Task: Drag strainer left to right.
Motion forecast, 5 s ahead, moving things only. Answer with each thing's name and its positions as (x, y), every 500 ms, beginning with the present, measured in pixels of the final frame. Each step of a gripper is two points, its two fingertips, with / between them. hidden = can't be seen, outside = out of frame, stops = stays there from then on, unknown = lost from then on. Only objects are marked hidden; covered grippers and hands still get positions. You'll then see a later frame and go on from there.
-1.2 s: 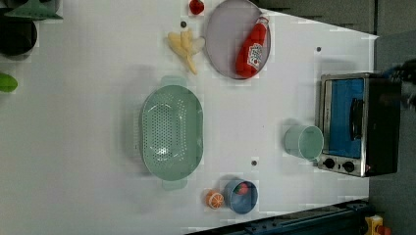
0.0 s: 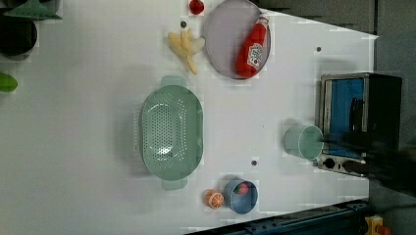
green oval strainer: (171, 133) (171, 133) (171, 133) (171, 133) (171, 133) (181, 132) (198, 131) (220, 129) (236, 128) (253, 129) (270, 128)
black robot gripper: (319, 140)/(342, 166) (215, 138)/(238, 164) (183, 129)/(197, 160) (174, 124)/(182, 155) (177, 120)/(183, 151) (188, 116)/(192, 146) (207, 113)/(209, 143) (228, 112)/(230, 141) (245, 109)/(247, 138) (259, 111)/(261, 138) (277, 111)/(278, 137)

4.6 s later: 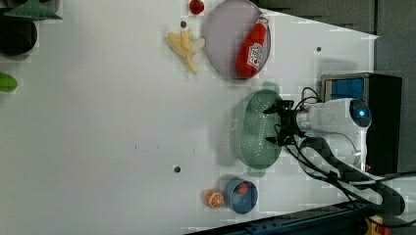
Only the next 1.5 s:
green oval strainer: (258, 129) (274, 127) (281, 127) (281, 127)
black robot gripper: (263, 112)/(265, 138) (282, 111)/(283, 136) (283, 114)/(286, 140) (286, 108)/(291, 134)

